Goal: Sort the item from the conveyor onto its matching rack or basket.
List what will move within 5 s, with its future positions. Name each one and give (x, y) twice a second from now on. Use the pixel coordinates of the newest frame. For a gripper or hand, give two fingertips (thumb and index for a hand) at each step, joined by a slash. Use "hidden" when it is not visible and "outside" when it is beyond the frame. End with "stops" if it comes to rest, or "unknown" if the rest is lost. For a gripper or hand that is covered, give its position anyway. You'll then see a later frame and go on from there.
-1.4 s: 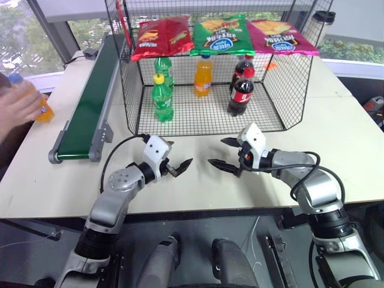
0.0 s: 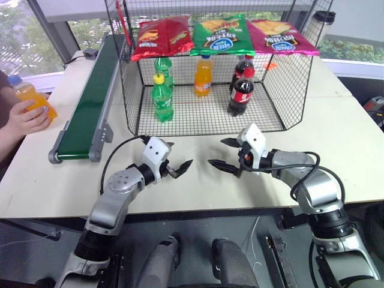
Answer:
orange soda bottle with blue cap: (36, 101) (84, 38) (103, 30) (98, 43) (93, 56) (83, 75) (73, 97) (61, 118) (88, 105) (147, 119) (187, 136)
left gripper: (175, 143)/(193, 160) (175, 144)/(193, 160) (174, 144)/(192, 160) (132, 138)/(155, 149) (71, 134)/(99, 136) (58, 132)/(89, 132) (57, 131)/(89, 130) (59, 134)/(91, 130) (90, 122)/(121, 120) (150, 131)/(171, 140) (190, 144)/(204, 159)
right gripper: (208, 160)/(220, 141) (208, 160)/(220, 141) (207, 158)/(219, 138) (200, 154)/(212, 132) (192, 150)/(203, 125) (189, 151)/(200, 125) (187, 154)/(197, 127) (185, 156)/(195, 129) (187, 155)/(197, 128) (189, 150)/(199, 124) (189, 147)/(200, 122)
human hand on the left: (18, 99)/(35, 101) (74, 36)/(89, 33) (92, 18)/(105, 25) (27, 74)/(38, 81) (15, 142)/(18, 149) (12, 157)/(14, 164) stops

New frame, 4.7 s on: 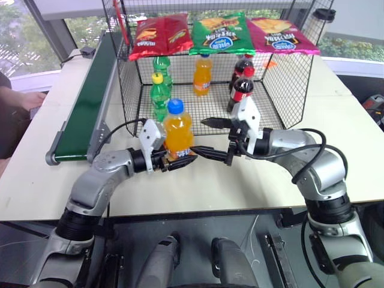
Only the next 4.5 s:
orange soda bottle with blue cap: (178, 132) (191, 137) (197, 137) (201, 126) (205, 104) (203, 97) (204, 102) stops
left gripper: (182, 141)/(197, 156) (194, 145)/(208, 161) (199, 144)/(212, 161) (184, 137)/(201, 154) (162, 132)/(183, 144) (160, 131)/(182, 142) (160, 130)/(182, 141) (160, 132)/(183, 143) (162, 136)/(184, 148) (165, 141)/(185, 154)
right gripper: (190, 148)/(200, 121) (188, 146)/(199, 123) (188, 142)/(199, 123) (191, 128)/(205, 112) (194, 103)/(212, 93) (194, 94)/(212, 87) (193, 98)/(214, 89) (194, 109)/(217, 96) (206, 139)/(222, 122) (213, 161)/(225, 141)

